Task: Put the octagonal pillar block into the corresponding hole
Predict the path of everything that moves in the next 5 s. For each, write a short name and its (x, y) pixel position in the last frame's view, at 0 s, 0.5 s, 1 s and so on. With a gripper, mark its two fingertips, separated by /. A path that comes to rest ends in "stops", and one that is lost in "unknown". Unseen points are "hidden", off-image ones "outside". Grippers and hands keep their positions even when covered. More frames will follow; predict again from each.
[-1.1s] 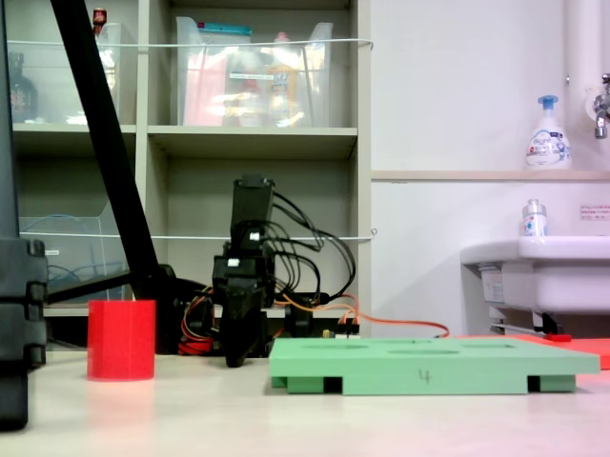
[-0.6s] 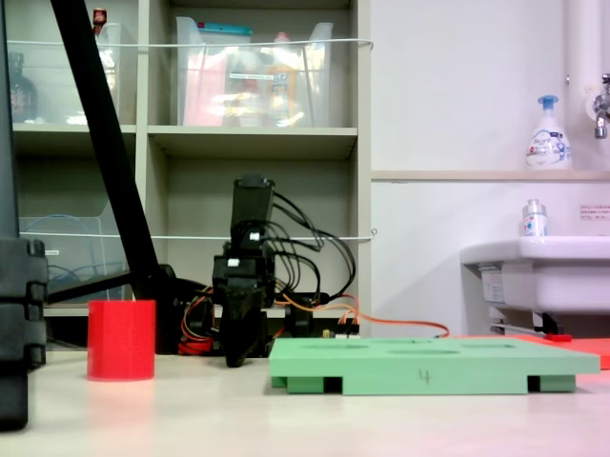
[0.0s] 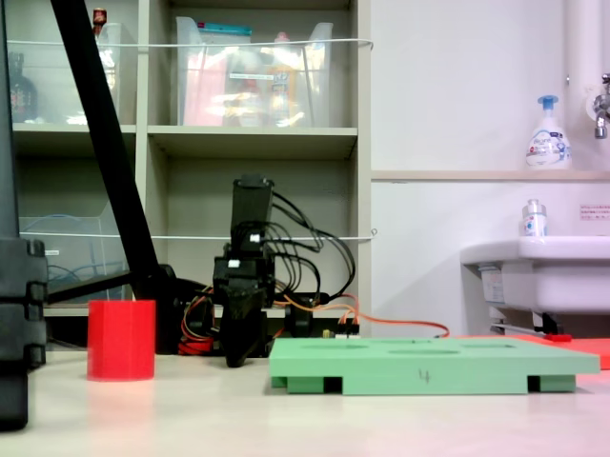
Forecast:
red octagonal pillar block: (121, 340) (121, 340) (121, 340) (121, 340) (121, 340) (122, 339) (125, 338) (142, 331) (216, 302) (290, 273) (316, 290)
black robot gripper: (231, 365)/(236, 366) (197, 343)/(230, 353) (156, 286)/(214, 304) (118, 244)/(195, 278) (82, 266)/(178, 312) (70, 298)/(167, 332) (79, 308)/(166, 333) (101, 312)/(181, 327) (179, 285)/(255, 295) (256, 258)/(330, 263) (280, 274)/(356, 280)

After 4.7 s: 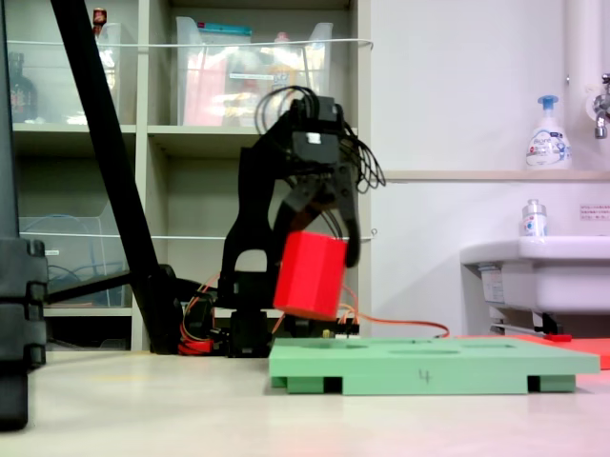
red octagonal pillar block: (311, 276) (319, 299) (324, 302) (333, 311) (339, 318) (338, 326) (335, 336) stops
black robot gripper: (275, 262)/(351, 266) (283, 283)/(359, 290) (288, 286)/(365, 293) (297, 295)/(375, 302) (302, 303)/(381, 310) (295, 299)/(382, 318) (282, 289)/(384, 327) (256, 302)/(337, 336) (228, 321)/(278, 345) (215, 338)/(242, 353) (226, 351)/(243, 359)

